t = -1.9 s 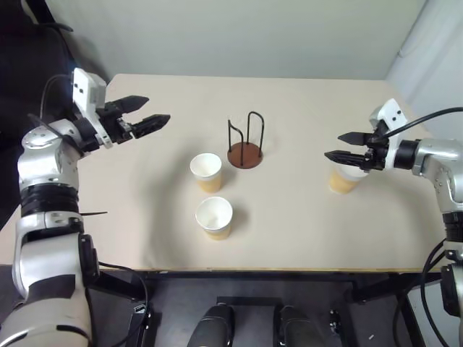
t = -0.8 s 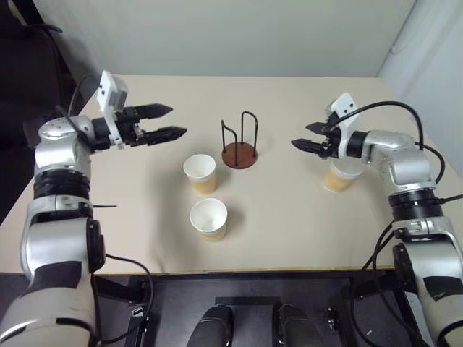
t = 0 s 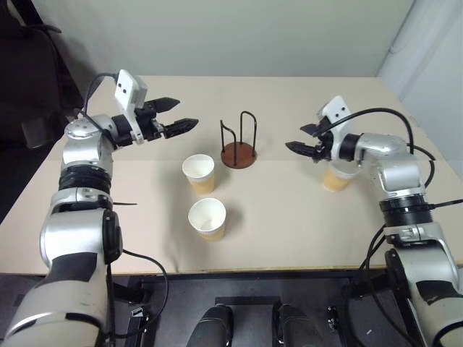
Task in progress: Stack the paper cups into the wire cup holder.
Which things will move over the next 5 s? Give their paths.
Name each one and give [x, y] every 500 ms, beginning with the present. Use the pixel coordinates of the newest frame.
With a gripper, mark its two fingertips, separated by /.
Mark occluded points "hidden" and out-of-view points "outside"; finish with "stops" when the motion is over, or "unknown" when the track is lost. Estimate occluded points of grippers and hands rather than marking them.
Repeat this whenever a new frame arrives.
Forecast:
wire cup holder with wooden base: [244, 142] [244, 142] [244, 142] [244, 142] [244, 142] [244, 142] [240, 142] [231, 140] [247, 141] [286, 155] [289, 164]
left gripper: [180, 102]/[199, 121] [201, 114]/[217, 134] [216, 110]/[232, 131] [213, 106]/[230, 127] [198, 102]/[217, 122] [183, 98]/[203, 118] [177, 97]/[198, 116] [177, 98]/[198, 117] [176, 98]/[198, 117] [188, 103]/[207, 121] [191, 104]/[211, 123]
right gripper: [300, 129]/[285, 144] [313, 128]/[298, 145] [327, 131]/[310, 148] [323, 132]/[307, 147] [298, 132]/[285, 144] [274, 133]/[264, 140] [258, 132]/[251, 136] [245, 128]/[243, 130] [260, 130]/[259, 132] [295, 152]/[294, 155] [296, 163]/[295, 166]

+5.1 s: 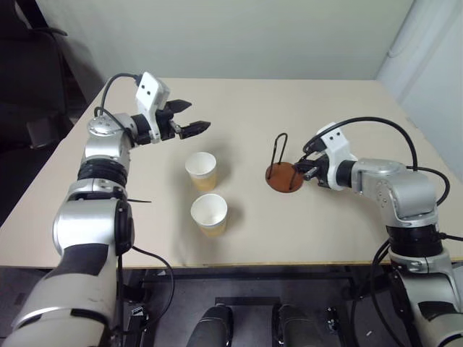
wire cup holder with wooden base: [287, 166] [268, 172] [270, 173] [271, 173] [271, 173] stops
left gripper: [192, 104]/[211, 123] [192, 103]/[211, 123] [201, 114]/[215, 134] [211, 132]/[215, 158] [220, 141]/[217, 170] [222, 143]/[218, 171] [224, 142]/[221, 170] [225, 141]/[224, 168] [221, 138]/[219, 167] [210, 134]/[208, 165] [204, 137]/[198, 169]
right gripper: [294, 164]/[293, 167] [277, 171]/[275, 173] [279, 171]/[277, 174] [280, 171]/[278, 174] [283, 170]/[279, 176] [293, 169]/[282, 184] [295, 161]/[283, 175] [298, 153]/[284, 167] [307, 147]/[294, 162] [324, 140]/[311, 156] [335, 133]/[323, 152]

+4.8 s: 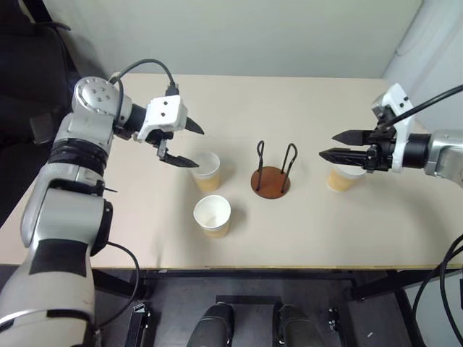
white and tan paper cup: [205, 172] [205, 172] [205, 172] [205, 172] [206, 170] [203, 168] [241, 126] [269, 109] [276, 124] [278, 137] [277, 159]
left gripper: [204, 134]/[200, 166] [203, 141]/[196, 172] [205, 150]/[194, 181] [207, 162]/[194, 190] [203, 171]/[196, 188] [202, 176]/[200, 181] [241, 138]/[239, 142] [268, 123]/[266, 128] [274, 136]/[272, 141] [278, 140]/[274, 149] [292, 123]/[280, 151]
right gripper: [332, 138]/[319, 154] [340, 126]/[329, 148] [344, 121]/[333, 145] [347, 106]/[336, 131] [344, 104]/[335, 129] [346, 106]/[336, 132] [358, 96]/[348, 123] [366, 90]/[357, 119] [367, 91]/[358, 119] [367, 95]/[358, 122] [365, 109]/[356, 136]

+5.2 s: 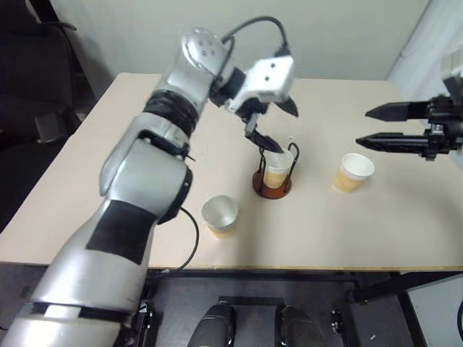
white and tan paper cup: [349, 172] [349, 172] [349, 172] [352, 172] [351, 161] [317, 113] [285, 112] [283, 132] [282, 142] [277, 157] [276, 163]
left gripper: [298, 116]/[283, 153] [263, 121]/[256, 154] [269, 127]/[257, 161] [261, 127]/[250, 161] [237, 125]/[230, 156] [221, 128]/[218, 158] [220, 129]/[216, 159] [216, 130]/[213, 160] [216, 131]/[211, 161] [215, 132]/[211, 162] [217, 142]/[209, 173]
right gripper: [365, 115]/[355, 141] [364, 145]/[355, 171] [363, 158]/[356, 182] [353, 170]/[349, 189] [349, 167]/[346, 173] [318, 120]/[312, 129] [289, 115]/[280, 128] [286, 135]/[279, 147] [286, 147]/[280, 157] [281, 151]/[282, 166] [277, 135]/[277, 163]

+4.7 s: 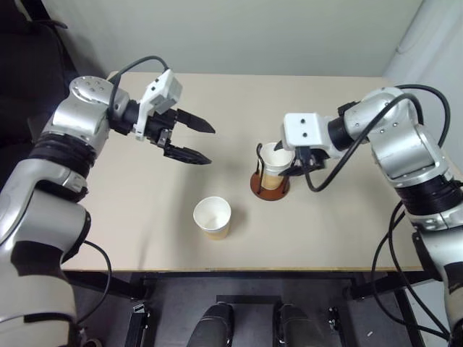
white and tan paper cup: [214, 217] [214, 217] [214, 217] [214, 217] [213, 217] [213, 217] [213, 216] [209, 206] [212, 178] [236, 150] [259, 122]
left gripper: [215, 132]/[211, 162] [218, 149]/[208, 181] [223, 167]/[206, 200] [224, 181]/[203, 211] [223, 190]/[200, 218] [229, 192]/[205, 220] [233, 196]/[214, 217] [226, 197]/[215, 204] [228, 170]/[220, 171] [250, 140]/[243, 144] [272, 111]/[267, 116]
right gripper: [273, 150]/[278, 175] [279, 125]/[277, 155] [300, 108]/[295, 142] [324, 92]/[319, 129] [341, 76]/[337, 115] [346, 75]/[342, 114] [348, 76]/[344, 114] [355, 80]/[349, 116] [376, 91]/[368, 122] [381, 100]/[373, 130] [385, 110]/[378, 138]

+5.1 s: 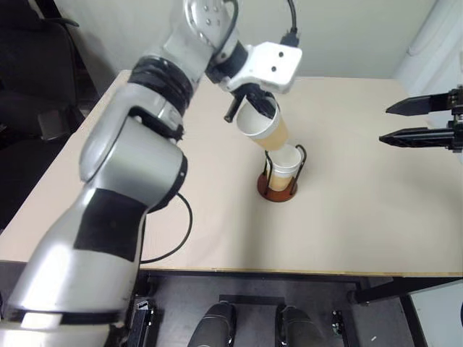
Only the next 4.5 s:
white and tan paper cup: [263, 123] [267, 130] [272, 137] [271, 142] [271, 142] [274, 144] [278, 151] [277, 159] stops
left gripper: [276, 113]/[272, 119] [281, 119]/[277, 125] [287, 126]/[283, 131] [286, 131]/[282, 136] [286, 132]/[282, 137] [296, 126]/[280, 147] [310, 112]/[293, 137] [302, 99]/[291, 127] [235, 83]/[238, 111] [184, 78]/[198, 102]
right gripper: [385, 111]/[379, 139] [385, 111]/[379, 139] [385, 111]/[378, 139] [386, 95]/[378, 125] [385, 97]/[378, 127] [386, 98]/[379, 129] [387, 101]/[379, 131] [384, 104]/[376, 134] [367, 114]/[359, 143] [348, 119]/[341, 147]

